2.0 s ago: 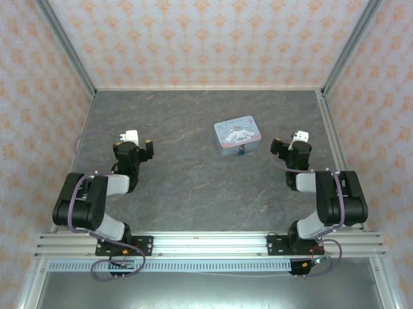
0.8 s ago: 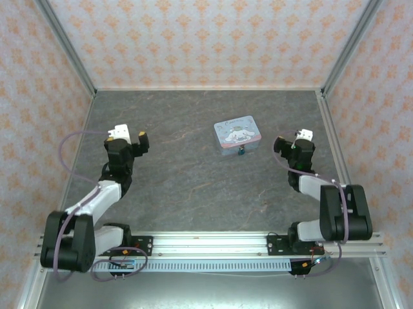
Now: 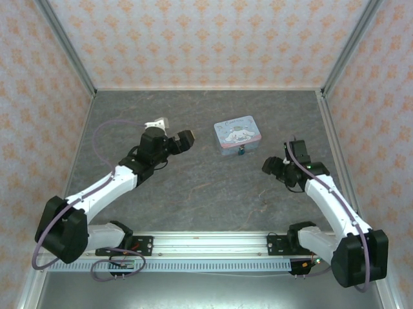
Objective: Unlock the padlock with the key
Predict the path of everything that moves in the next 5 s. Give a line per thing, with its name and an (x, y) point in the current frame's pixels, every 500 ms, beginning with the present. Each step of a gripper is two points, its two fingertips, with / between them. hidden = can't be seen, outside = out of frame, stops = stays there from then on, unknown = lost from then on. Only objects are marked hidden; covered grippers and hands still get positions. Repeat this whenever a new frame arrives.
small metal key on a ring: (264, 203) (264, 203) (264, 203) (256, 197) (249, 191) (239, 159) (231, 133) (230, 131) (229, 132) (227, 134) (226, 136)
robot's left gripper: (171, 140)/(190, 134) (179, 142)/(198, 136) (179, 141)/(198, 136) (178, 141)/(197, 136) (176, 140)/(195, 135) (185, 137)/(202, 131) (212, 129)/(224, 127) (222, 128)/(229, 127) (225, 127)/(226, 127) (221, 124)/(221, 124) (222, 130)/(222, 130)
robot's right gripper: (267, 167)/(282, 175) (260, 196)/(270, 199) (262, 199)/(268, 201) (264, 201)/(266, 201) (257, 198)/(257, 198) (240, 158)/(240, 158) (235, 129)/(235, 129) (234, 129)/(234, 130) (231, 131)/(231, 131) (237, 131)/(241, 136) (234, 136)/(237, 134)

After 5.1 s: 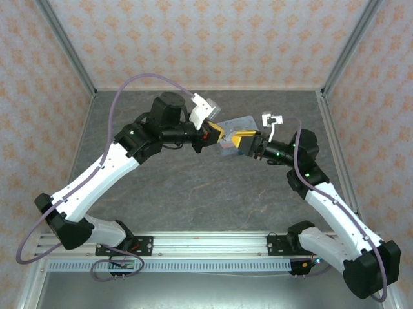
small metal key on a ring: (225, 136) (225, 137) (225, 138) (224, 138) (225, 138) (234, 137) (238, 136) (239, 136) (239, 136) (238, 137) (232, 137)
light blue cartoon tin box: (237, 135) (237, 135) (237, 135) (237, 135) (237, 135) (237, 135) (236, 136) (234, 138) (232, 139) (221, 142) (217, 143)
small teal padlock: (241, 151) hidden hidden hidden hidden (241, 151) (239, 152) (236, 154) (232, 156) (216, 157) (209, 157)
robot's left gripper: (223, 132)/(223, 132) (224, 134)/(224, 134) (224, 135)/(224, 135) (224, 135)/(224, 135) (213, 122)/(223, 130) (196, 124)/(213, 125) (211, 144)/(226, 140) (212, 147)/(227, 142) (198, 150)/(213, 146) (181, 144)/(196, 139) (177, 141)/(193, 138)
robot's right gripper: (233, 138)/(235, 135) (224, 142)/(226, 139) (224, 141)/(225, 139) (224, 140)/(224, 140) (227, 141)/(227, 141) (238, 139)/(238, 139) (242, 139)/(242, 139) (242, 140)/(242, 140) (242, 140)/(242, 140) (242, 140)/(242, 140) (234, 143)/(234, 143)

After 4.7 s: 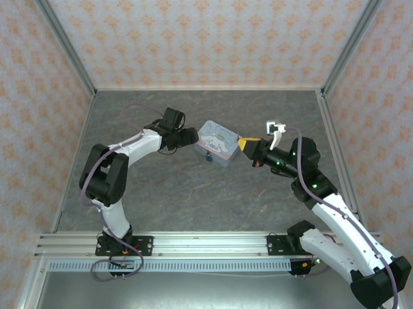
small metal key on a ring: (238, 137) (228, 136) (218, 136) (212, 135) (212, 135) (212, 136) (212, 136) (212, 136) (212, 136) (217, 143) (228, 158)
robot's left gripper: (179, 143)/(194, 138) (177, 142)/(193, 141) (186, 154)/(200, 157) (197, 158)/(208, 162) (201, 158)/(211, 162) (203, 157)/(212, 160) (210, 159)/(216, 162) (211, 158)/(217, 160) (212, 157)/(216, 158) (212, 157)/(215, 157) (215, 157)/(218, 156)
robot's right gripper: (241, 141)/(241, 141) (227, 145)/(227, 145) (216, 137)/(216, 137) (213, 139)/(214, 139) (213, 139)/(213, 139) (213, 139)/(213, 139) (213, 139)/(213, 139) (213, 139)/(213, 139) (213, 139)/(213, 139) (216, 137)/(216, 137) (232, 165)/(232, 165)

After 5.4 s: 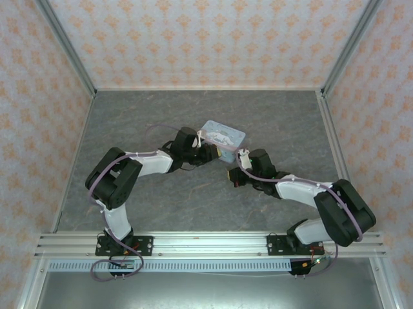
small metal key on a ring: (227, 171) (224, 165) (222, 160) (221, 160) (221, 160) (219, 159) stops
robot's right gripper: (229, 173)/(229, 173) (227, 166)/(227, 166) (225, 162)/(225, 162) (224, 163)/(224, 163) (224, 163)/(224, 163) (222, 162)/(222, 162) (221, 161)/(221, 161) stops

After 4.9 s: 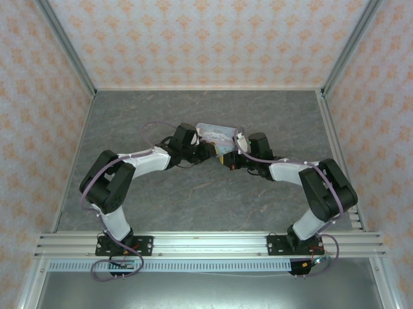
robot's left gripper: (214, 155)/(217, 154) (214, 155)/(217, 153) (215, 156)/(217, 154) (215, 156)/(218, 154) (216, 155)/(218, 154) (219, 161)/(222, 159) (215, 166)/(224, 160) (203, 167)/(211, 158) (207, 164)/(211, 156) (213, 166)/(215, 159) (215, 162)/(216, 158)

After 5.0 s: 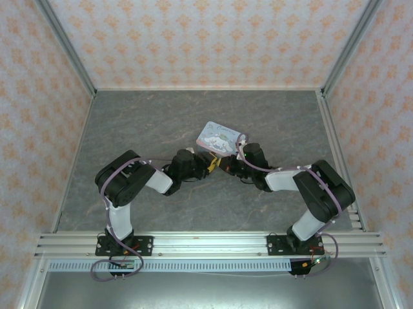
robot's right gripper: (218, 163)/(218, 163) (219, 161)/(226, 163) (226, 157)/(237, 149) (224, 170)/(229, 157) (222, 169)/(223, 160) (220, 165)/(221, 161) (220, 163)/(220, 162) (220, 163)/(220, 163) (219, 163)/(219, 163) (220, 167)/(225, 160) (222, 171)/(226, 161)

